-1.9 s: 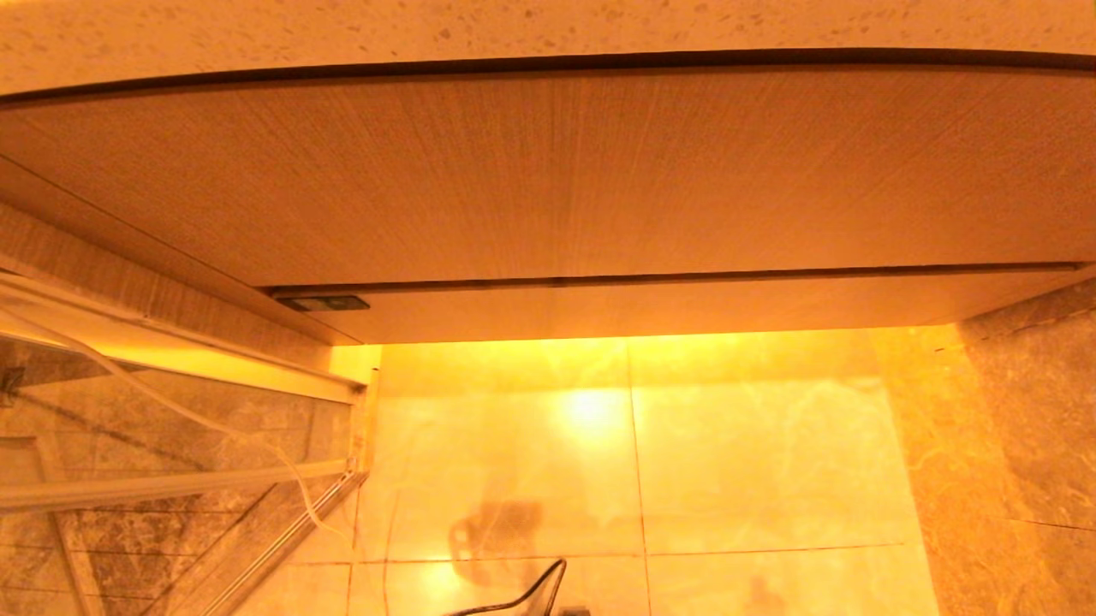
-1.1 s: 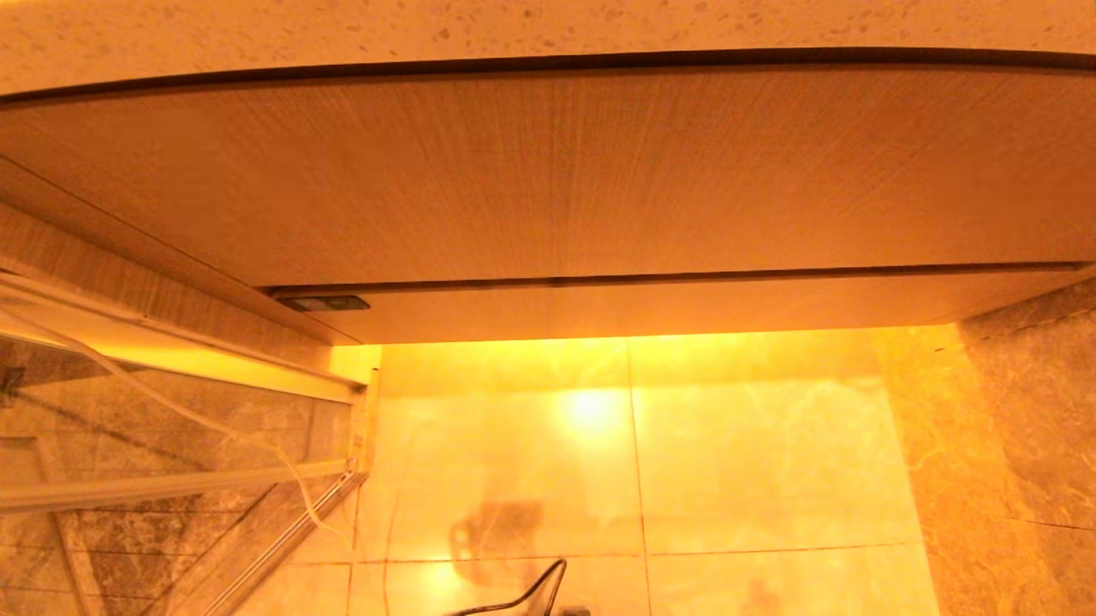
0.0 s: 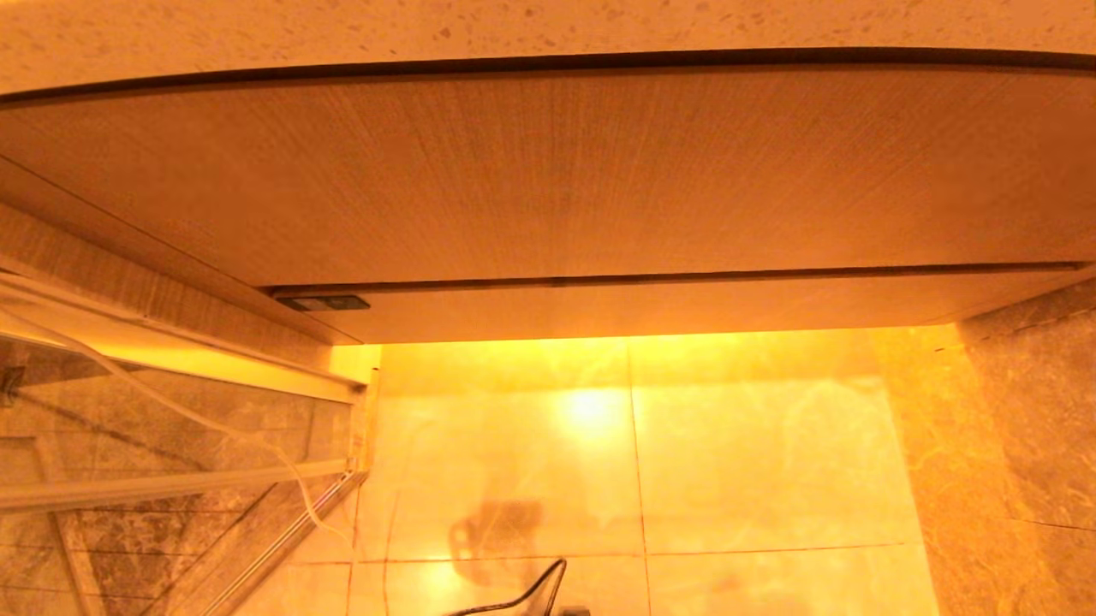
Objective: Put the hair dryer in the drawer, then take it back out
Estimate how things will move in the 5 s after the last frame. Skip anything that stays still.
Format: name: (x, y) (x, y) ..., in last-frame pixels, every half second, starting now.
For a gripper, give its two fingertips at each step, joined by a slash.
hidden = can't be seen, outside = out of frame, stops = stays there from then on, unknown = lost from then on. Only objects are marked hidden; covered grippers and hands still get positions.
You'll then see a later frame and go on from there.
robot's right gripper: outside outside outside outside (994, 447)/(992, 442) (875, 391)/(874, 387) (808, 365)/(807, 362) (796, 357)/(796, 355) (784, 368)/(783, 365) (767, 359)/(764, 340) (765, 390)/(754, 322)

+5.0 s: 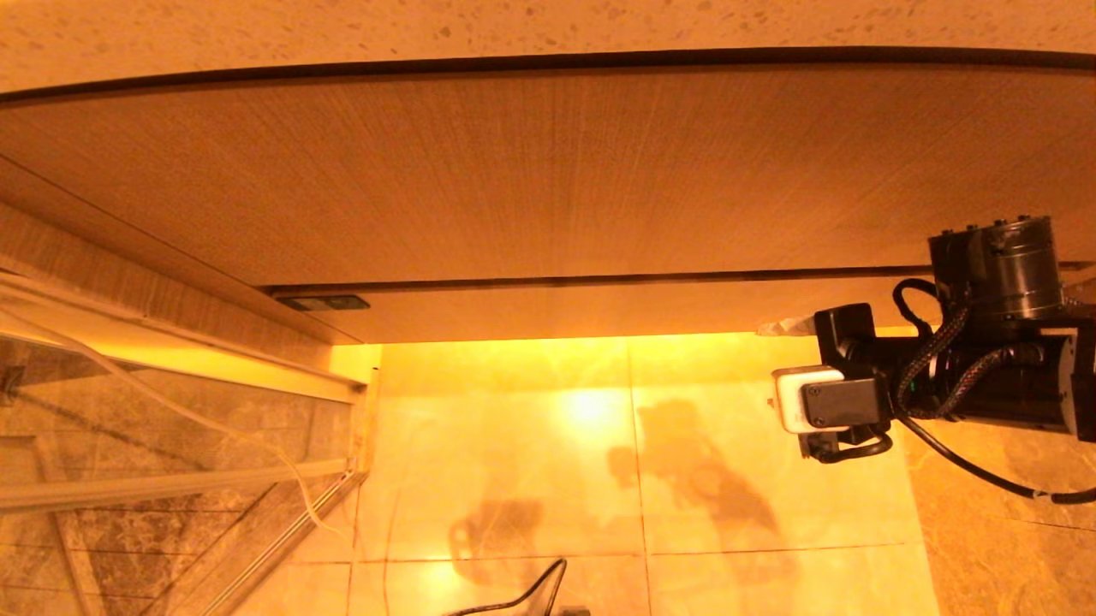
robot's right gripper: (765, 390)/(754, 322) (762, 426)/(752, 340) (733, 408)/(746, 317) (697, 418)/(712, 327) (692, 389)/(712, 302) (682, 362)/(706, 276) (678, 350)/(704, 266) (683, 341)/(711, 259) (695, 343)/(719, 262) (694, 341)/(719, 261) (699, 357)/(720, 278)

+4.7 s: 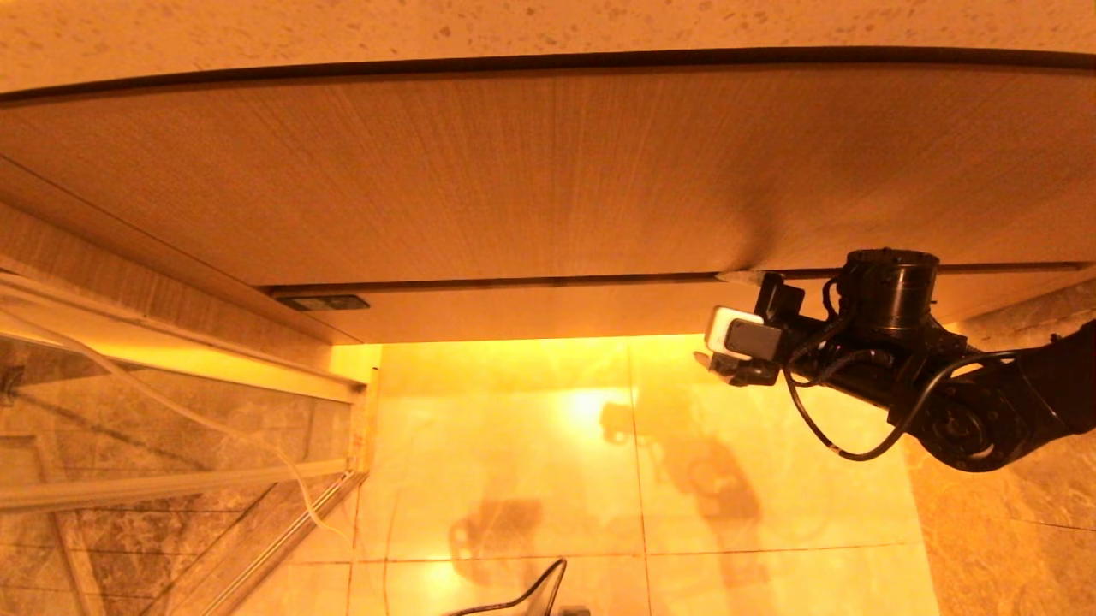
robot's right gripper: (694, 343)/(718, 263) (700, 362)/(721, 283) (713, 355)/(736, 274) (714, 346)/(739, 265) (708, 341)/(735, 262) (704, 341)/(731, 264) (704, 350)/(728, 274) (710, 366)/(730, 289) (720, 375)/(736, 299) (720, 376)/(737, 298) (721, 358)/(742, 280)

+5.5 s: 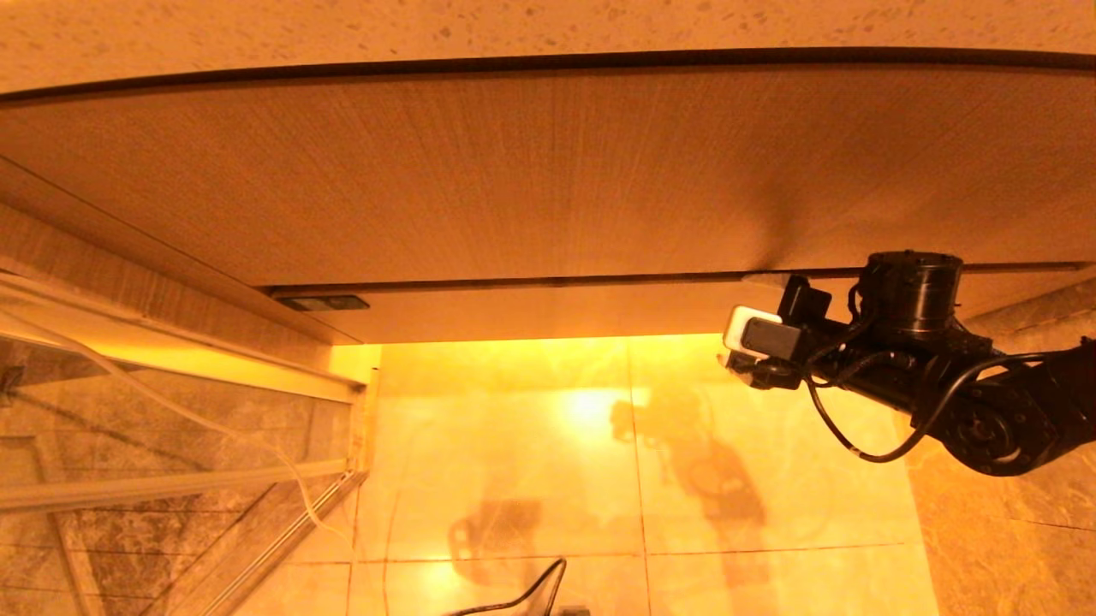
wooden drawer: (658, 306) (658, 306) (658, 307) (658, 313) (658, 330) (658, 339) (658, 340) (658, 347) (662, 364) (667, 395) (673, 426)
robot's right gripper: (717, 343)/(744, 265) (705, 333)/(735, 256) (699, 347)/(724, 273) (705, 371)/(723, 298) (713, 398)/(725, 324) (729, 409)/(732, 332) (756, 405)/(757, 325) (776, 421)/(773, 335) (794, 434)/(788, 341) (818, 449)/(811, 346) (857, 429)/(857, 387)

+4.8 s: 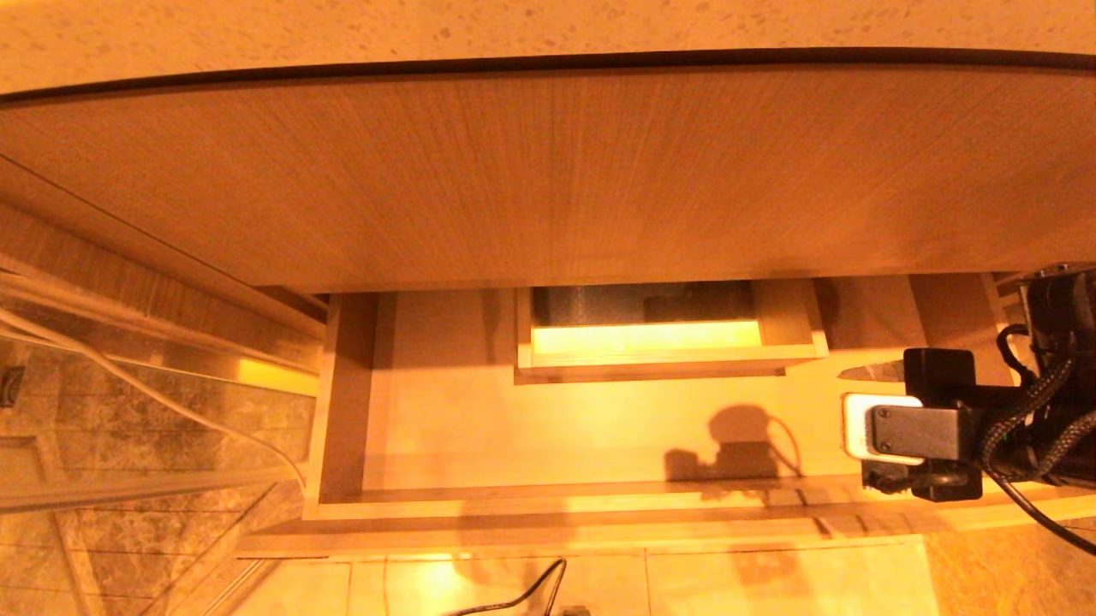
wooden drawer: (671, 418) (676, 438) (678, 450) stops
robot's right gripper: (839, 436)/(836, 367) (895, 429)/(895, 426) (1070, 463)/(1070, 458) outside stops

